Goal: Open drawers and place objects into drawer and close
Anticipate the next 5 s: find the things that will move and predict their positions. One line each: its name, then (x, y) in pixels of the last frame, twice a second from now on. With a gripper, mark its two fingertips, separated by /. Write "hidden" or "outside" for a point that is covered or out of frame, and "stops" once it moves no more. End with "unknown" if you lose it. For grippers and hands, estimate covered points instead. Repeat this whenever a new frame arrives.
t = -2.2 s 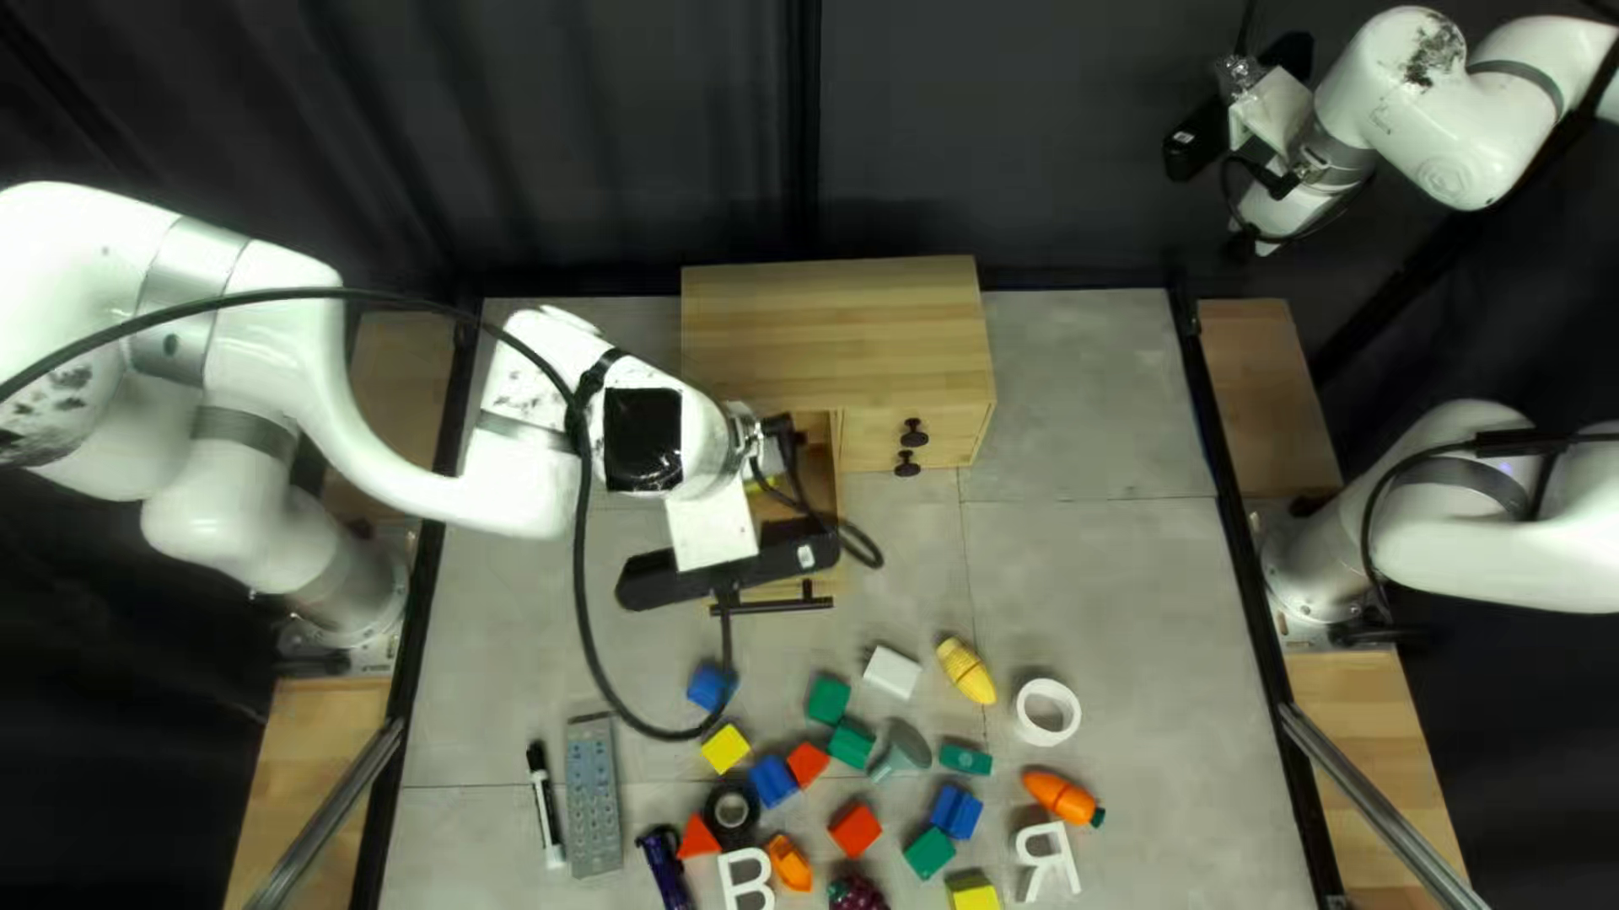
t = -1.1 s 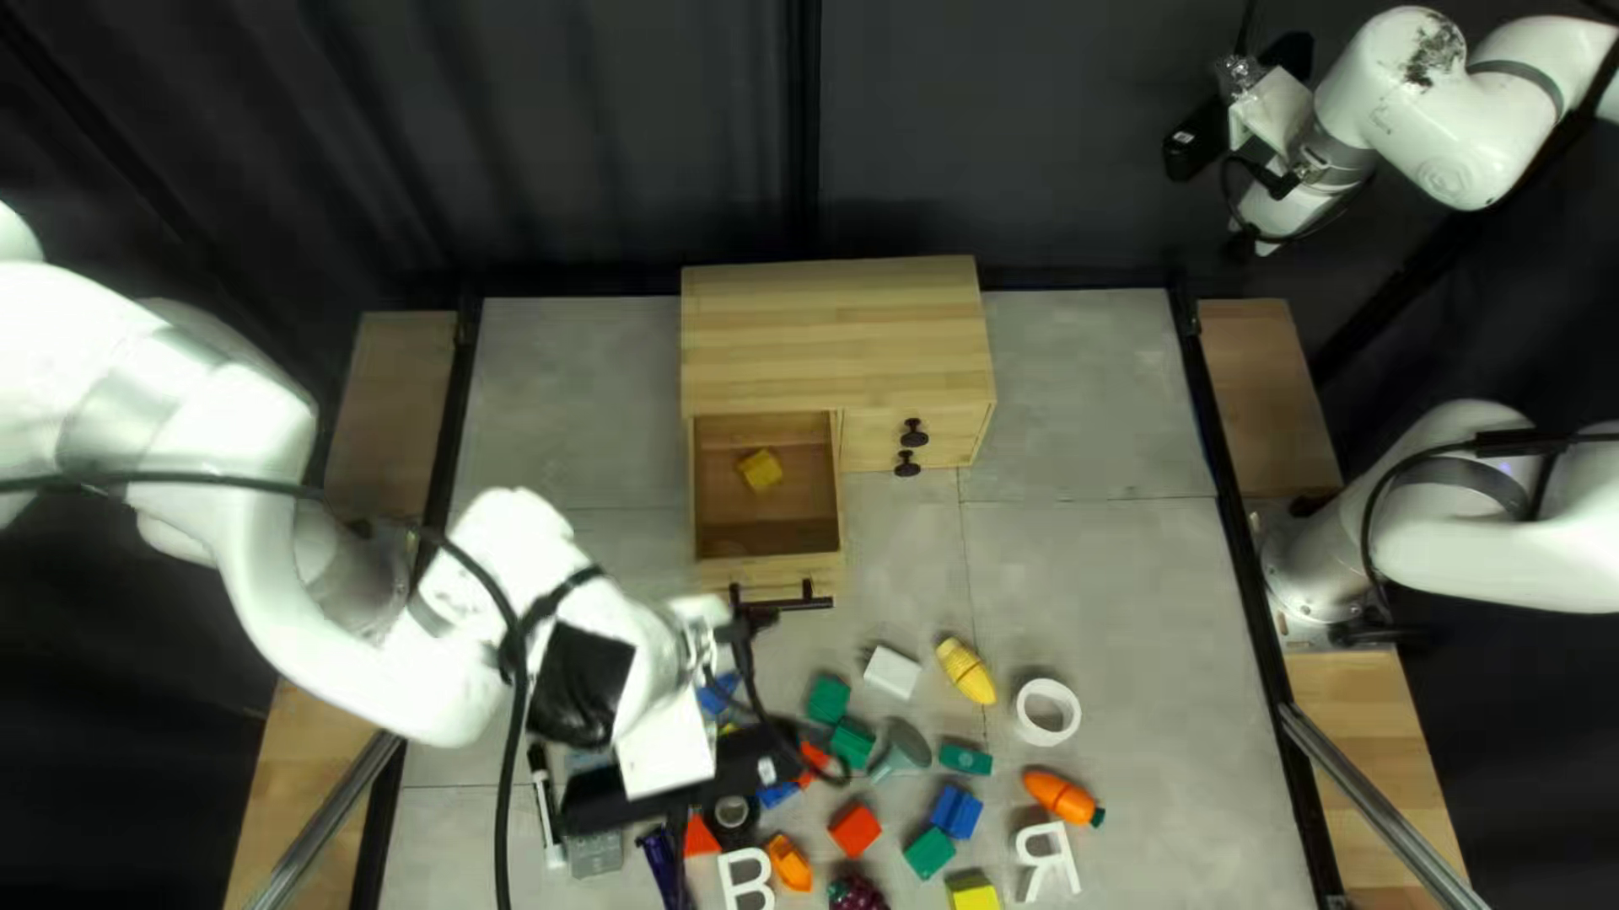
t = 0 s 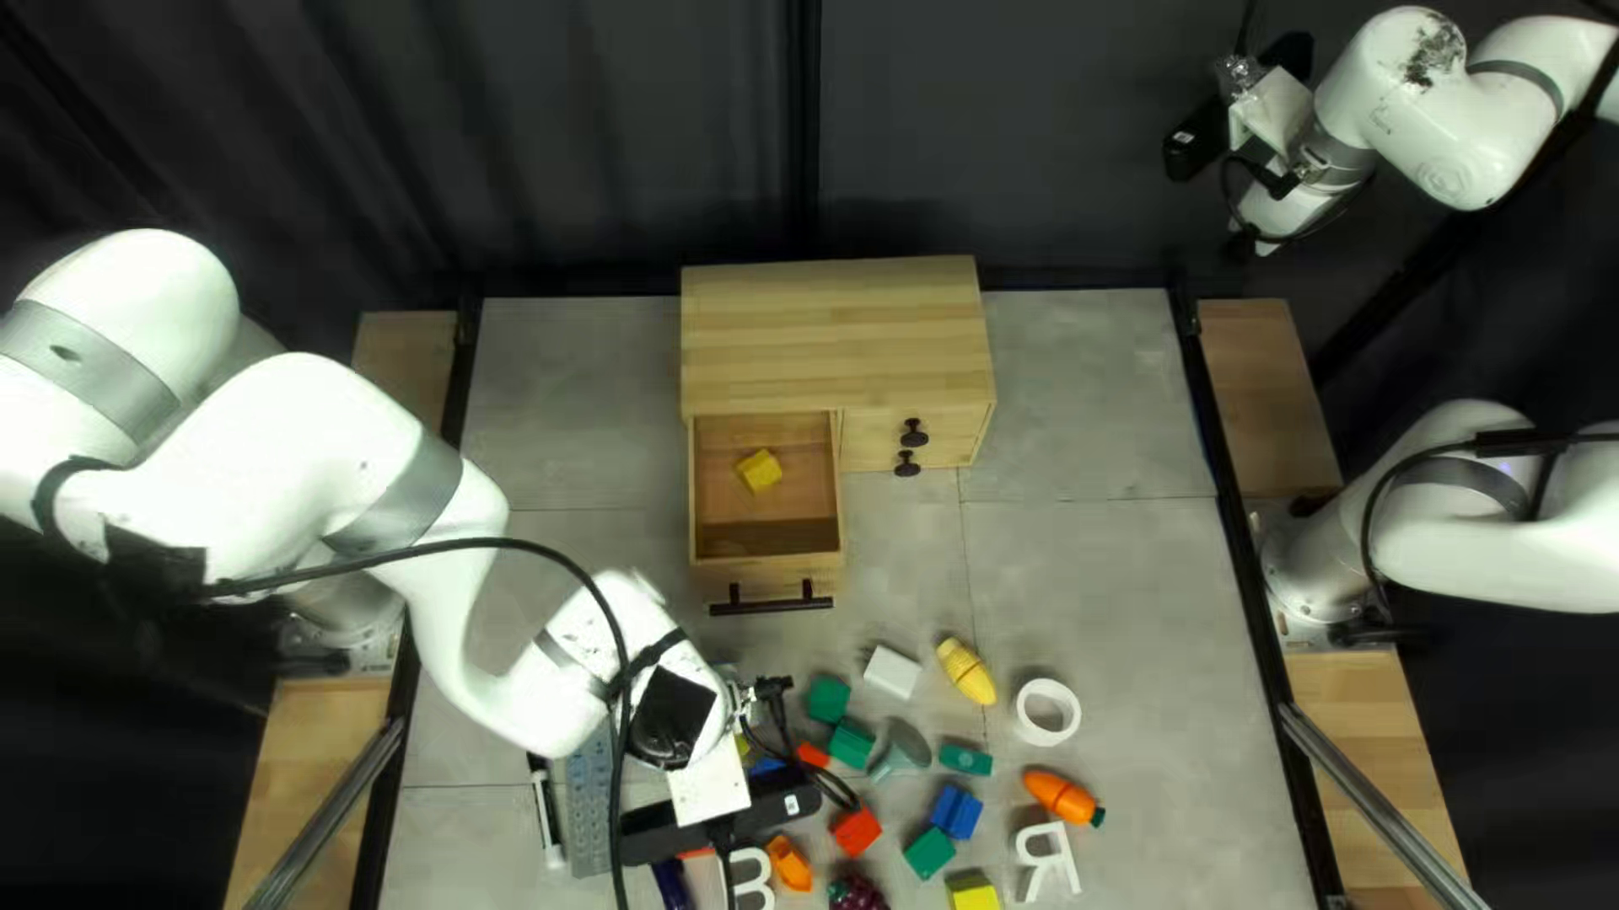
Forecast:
blue cube: hidden hidden (711, 688) hidden hidden hidden hidden hidden hidden (804, 549) (804, 549)
left gripper: (769, 700)/(696, 718) (763, 695)/(690, 707) (747, 697)/(678, 686) (745, 676)/(686, 665) (754, 639)/(704, 631) (763, 602)/(722, 596) (773, 531)/(734, 532) (792, 452)/(742, 470) (735, 515)/(674, 570) (656, 621)/(600, 686) (630, 701)/(572, 761)

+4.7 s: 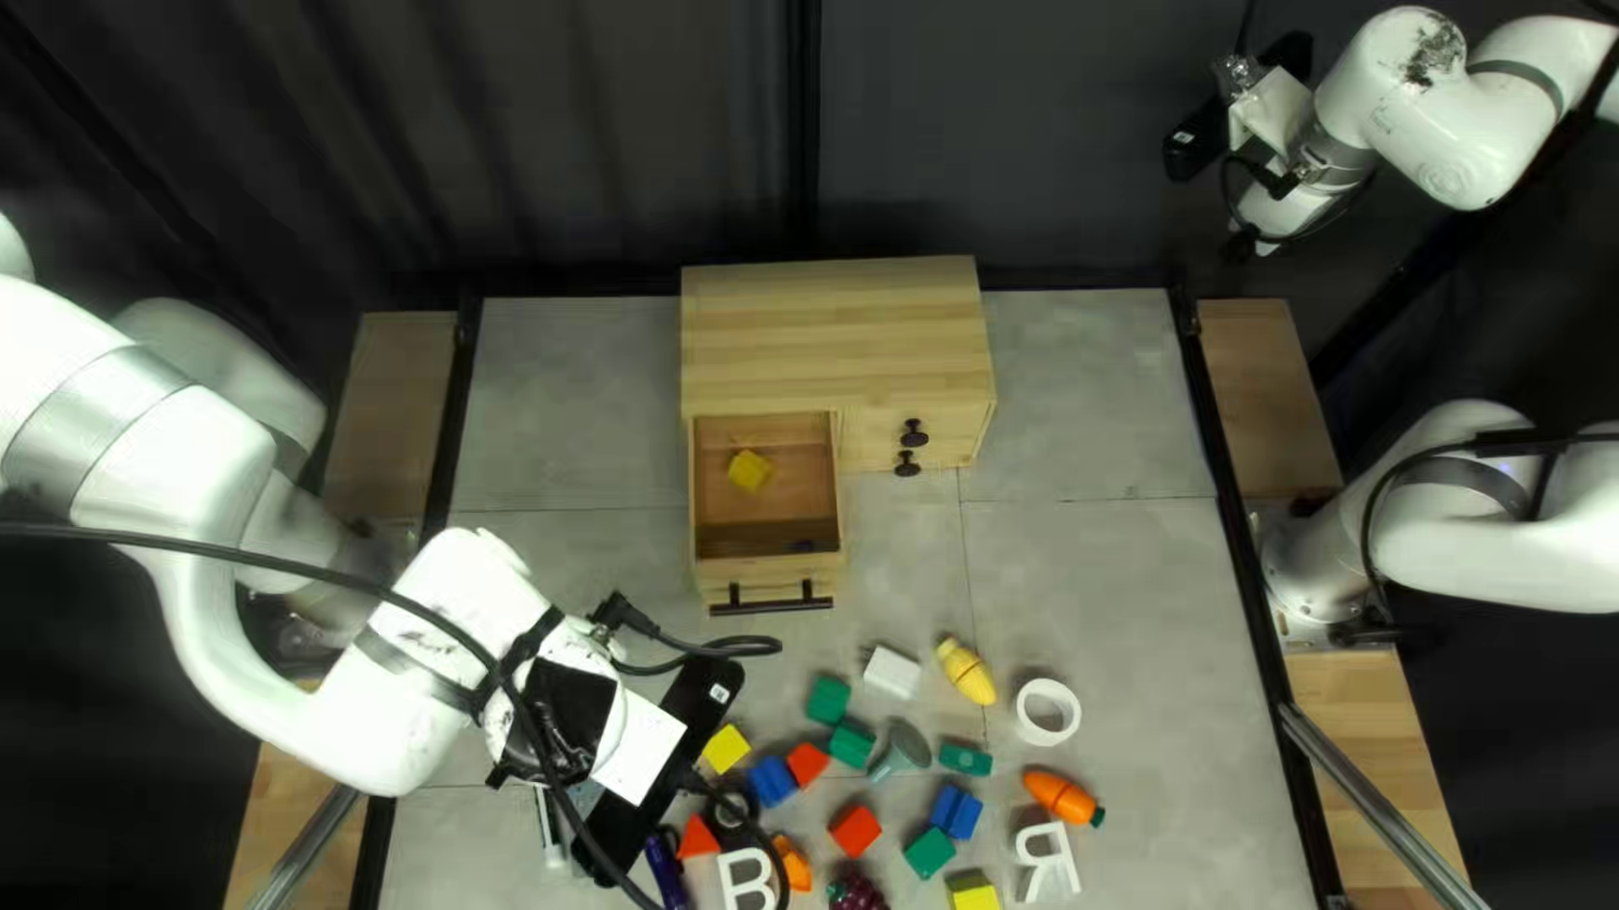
left gripper: (637, 657)/(582, 720) (626, 726)/(567, 784) (649, 738)/(588, 789) (667, 726)/(609, 779) (660, 753)/(622, 822) (686, 781)/(658, 855) (689, 787)/(680, 862) (691, 793)/(697, 868) (692, 801)/(701, 866) (698, 803)/(702, 841) (705, 754)/(706, 794)

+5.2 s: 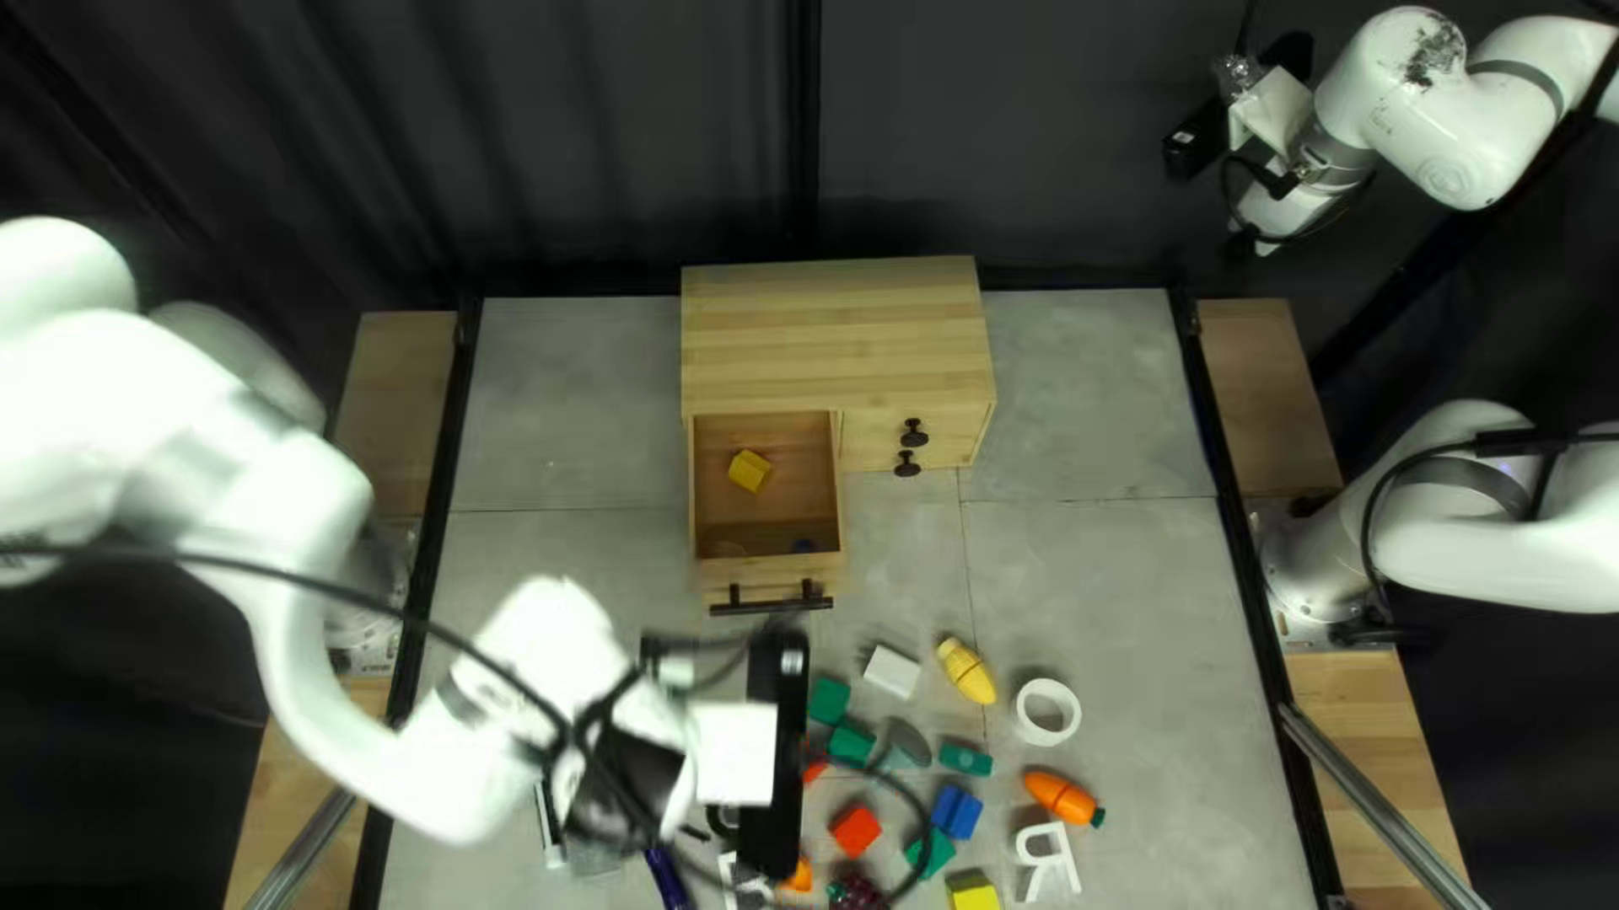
yellow cube: hidden (726, 748) (726, 748) (726, 748) hidden hidden hidden hidden hidden (696, 645) (726, 528)
left gripper: (708, 731)/(708, 771) (764, 529)/(759, 569) (766, 478)/(769, 528) (729, 652)/(688, 716) (747, 725)/(686, 778) (754, 728)/(695, 776) (752, 722)/(698, 770) (740, 722)/(704, 756) (724, 660)/(693, 690) (704, 626)/(686, 666) (731, 508)/(721, 549)

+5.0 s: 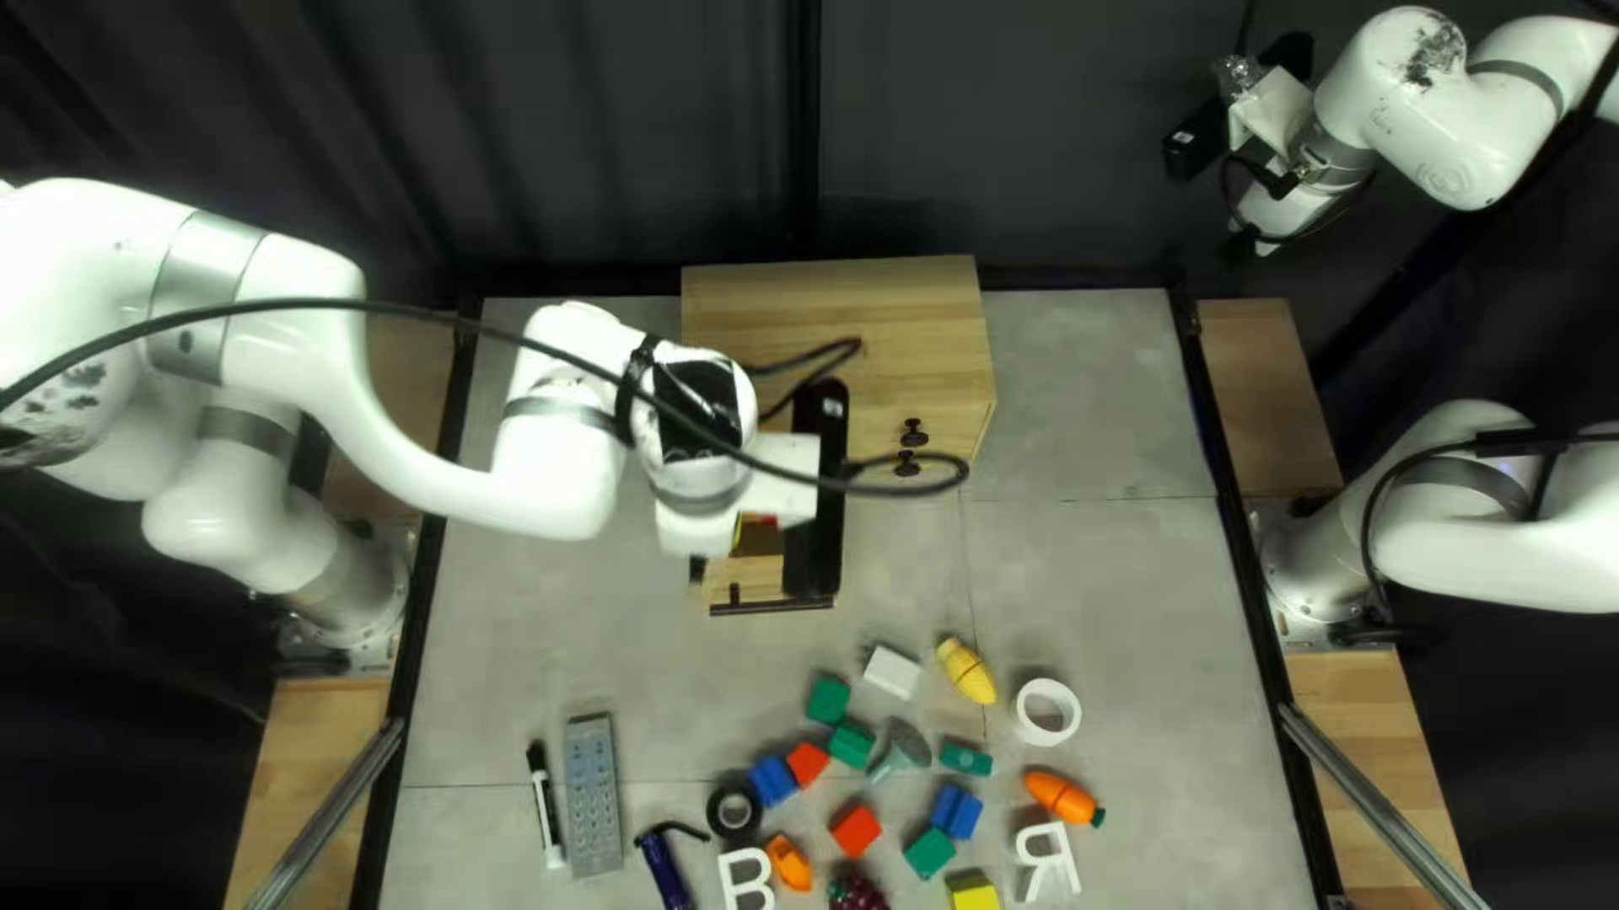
yellow cube: (726, 528) (753, 482) hidden (766, 541) stops
left gripper: (731, 508)/(721, 549) (752, 453)/(750, 521) (744, 514)/(727, 592) (754, 711)/(701, 774) (780, 787)/(723, 843) (812, 772)/(768, 838) (816, 765)/(799, 837) (802, 749)/(821, 817) (794, 742)/(833, 807) stops

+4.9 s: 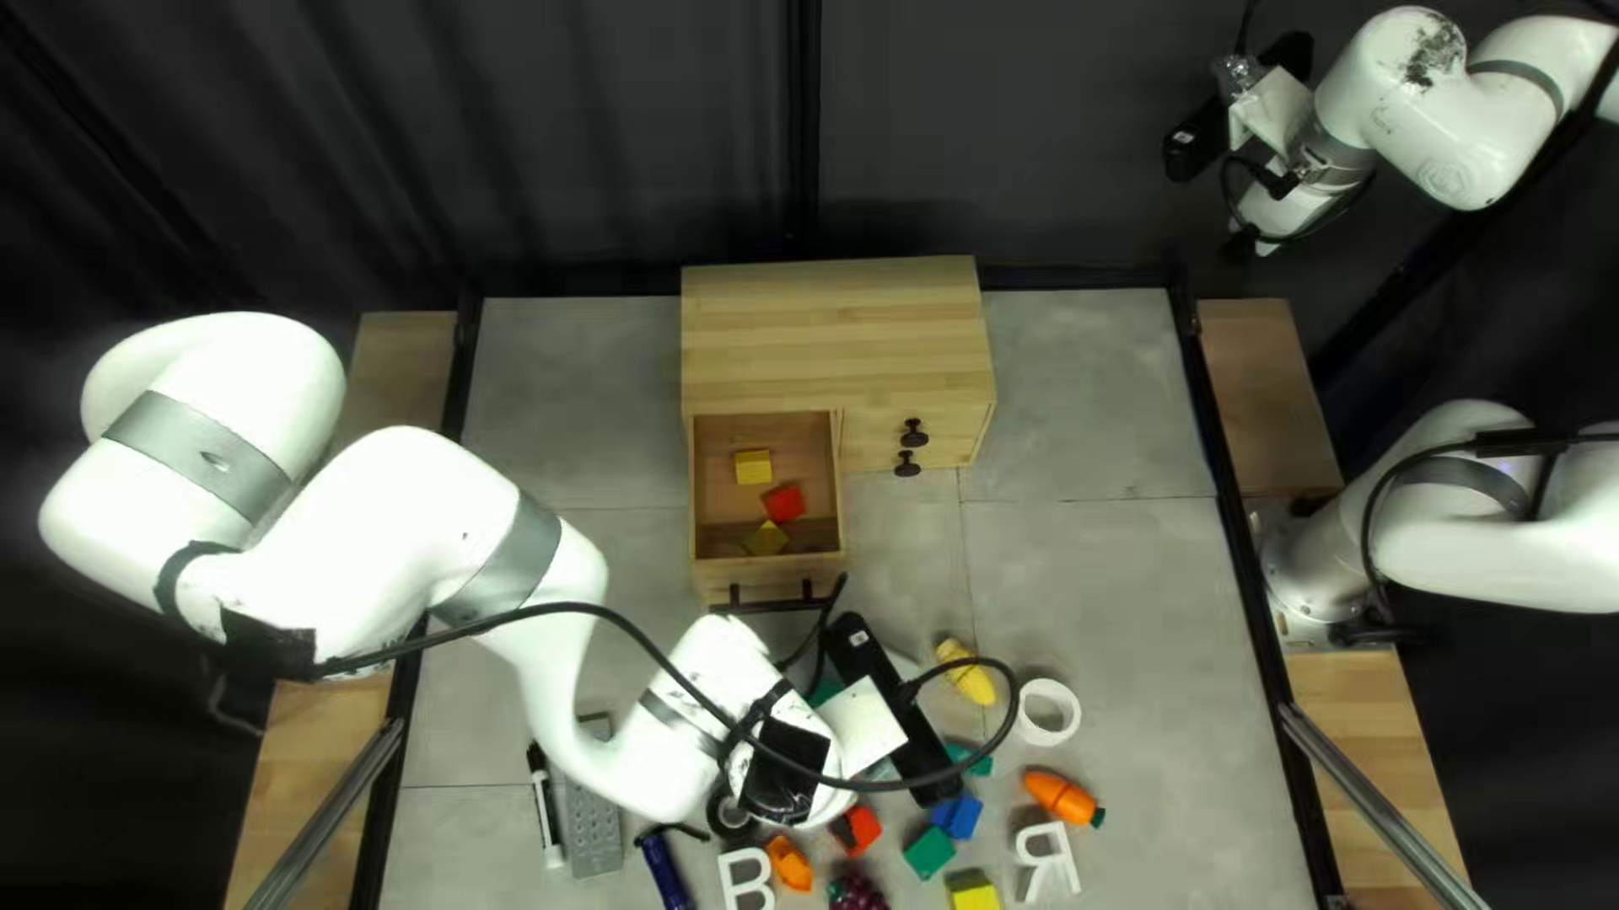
left gripper: (789, 738)/(832, 801) (787, 733)/(830, 794) (794, 741)/(817, 776) (794, 681)/(809, 719) (781, 573)/(800, 622) (768, 476)/(790, 535) (755, 616)/(758, 697) (764, 674)/(783, 748) (774, 732)/(807, 800) (773, 751)/(811, 816) (767, 752)/(805, 816)

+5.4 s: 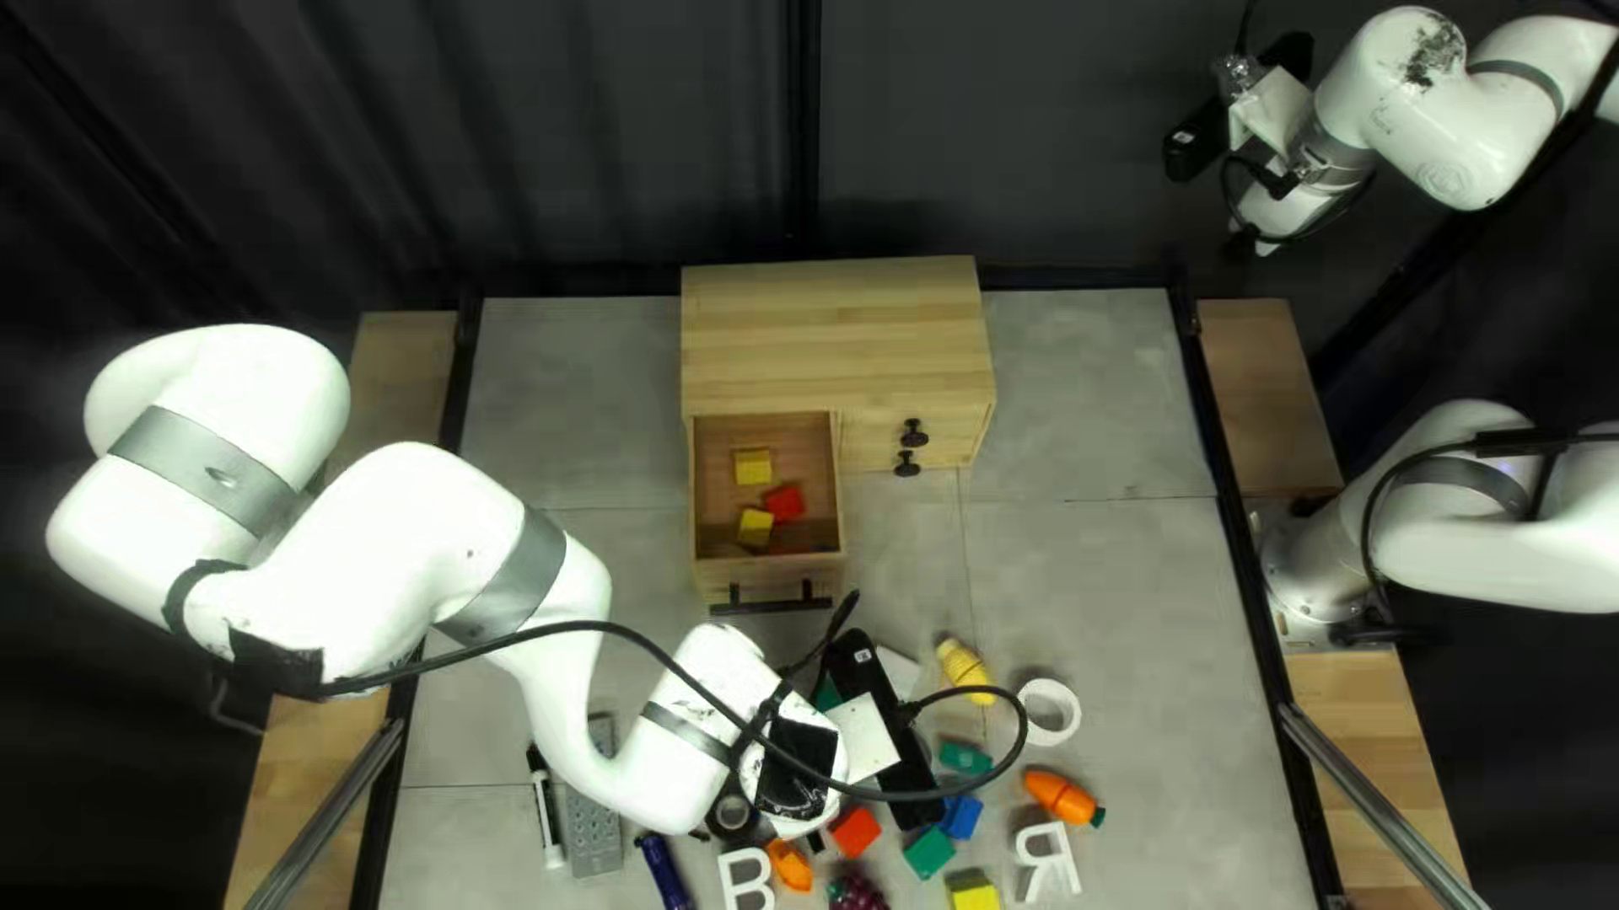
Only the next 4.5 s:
left gripper: (761, 753)/(799, 816) (772, 752)/(789, 793) (776, 598)/(791, 639) (778, 500)/(802, 544) (770, 466)/(804, 525) (755, 599)/(761, 672) (752, 738)/(712, 803) (758, 769)/(697, 820) (762, 776)/(701, 826) (766, 783)/(705, 833)

